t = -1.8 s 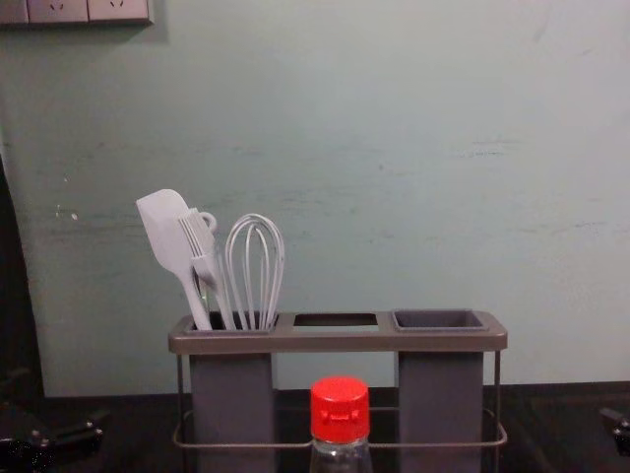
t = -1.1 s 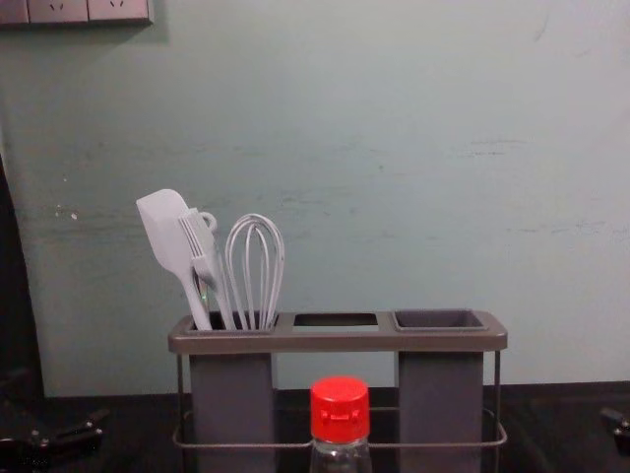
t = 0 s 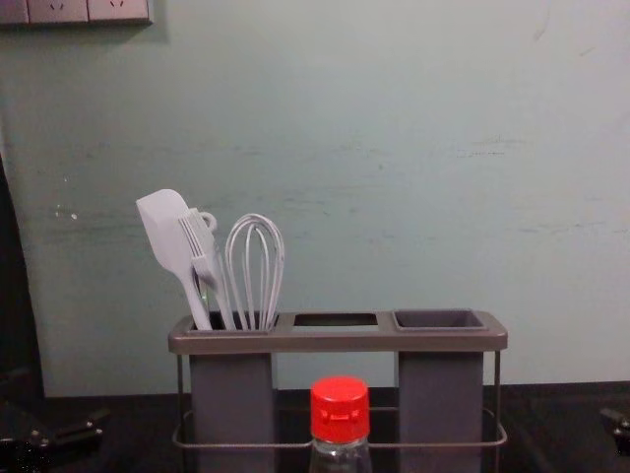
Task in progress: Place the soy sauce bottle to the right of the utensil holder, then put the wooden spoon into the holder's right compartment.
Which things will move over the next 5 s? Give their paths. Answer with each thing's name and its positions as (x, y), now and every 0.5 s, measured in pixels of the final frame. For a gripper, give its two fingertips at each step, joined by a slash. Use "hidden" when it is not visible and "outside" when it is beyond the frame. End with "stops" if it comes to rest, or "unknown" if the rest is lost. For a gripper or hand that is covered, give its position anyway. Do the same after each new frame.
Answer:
robot's right gripper: (609, 420)/outside (609, 420)/outside (610, 397)/outside outside outside outside outside/(600, 410) outside/(522, 413) outside/(442, 391) (329, 466)/(383, 395) (281, 466)/(341, 396)

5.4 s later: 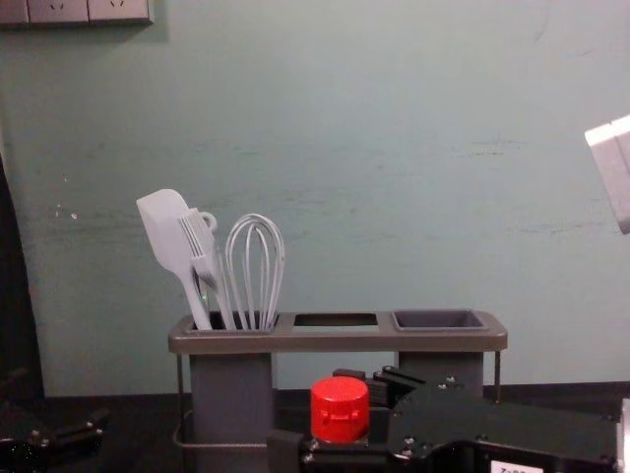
soy sauce bottle with red cap: (341, 436) (341, 436) (341, 436) (342, 434) (345, 431) (423, 426) (526, 422) hidden (619, 422) (597, 389) (573, 392)
robot's right gripper: (273, 453)/(336, 387) (273, 434)/(338, 371) (273, 436)/(338, 373) (284, 422)/(324, 383) (293, 416)/(319, 391) (308, 388)/(334, 362) (508, 389)/(527, 363) outside (608, 330)/(628, 315) (563, 305)/(584, 293) (534, 311)/(555, 299)

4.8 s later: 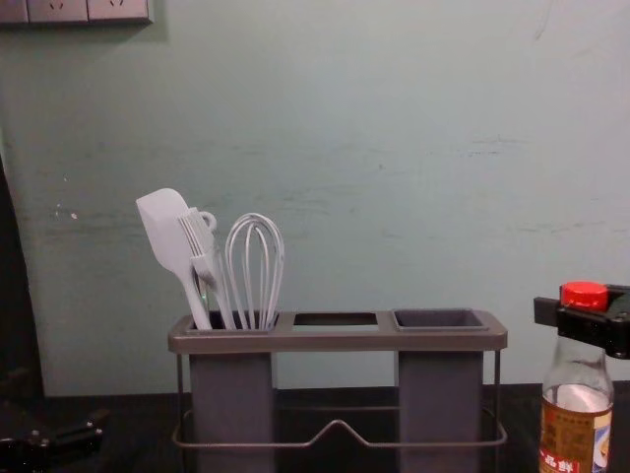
soy sauce bottle with red cap: (578, 390) (566, 394) (562, 396) stops
robot's right gripper: (541, 309)/(562, 298) (528, 317)/(549, 305) (526, 320)/(547, 308) (526, 319)/(546, 308) (513, 326)/(555, 302) (510, 329)/(563, 299) (535, 289)/(592, 253) (572, 253)/outside (492, 381)/(545, 316) outside/(485, 439) outside

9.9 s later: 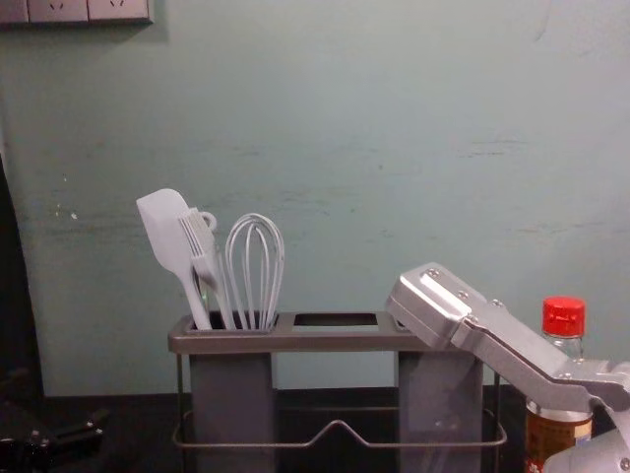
wooden spoon: hidden hidden (399, 436) (408, 300) (417, 164) (385, 148) (375, 180) (384, 206) (399, 217) (421, 208) (444, 215)
robot's right gripper: outside outside (353, 465)/(407, 406) (339, 230)/(401, 185) (310, 68)/(367, 37) (296, 70)/(343, 46) (292, 111)/(336, 88) (293, 141)/(336, 117) (321, 149)/(362, 123) (359, 135)/(399, 108) (391, 143)/(429, 114)

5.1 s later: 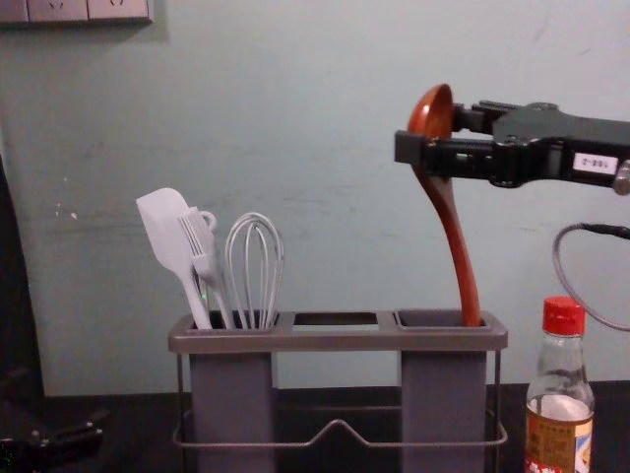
wooden spoon: (449, 217) (457, 236) (442, 260) (430, 288) (428, 309) (429, 317) (418, 335) stops
robot's right gripper: (401, 147)/(438, 118) (416, 165)/(452, 137) (399, 187)/(435, 160) (387, 220)/(423, 192) (386, 244)/(422, 213) (388, 245)/(424, 215) (385, 247)/(429, 211) (388, 246)/(436, 207) (419, 242)/(479, 197) (445, 259)/(513, 207) (447, 330)/(517, 271)

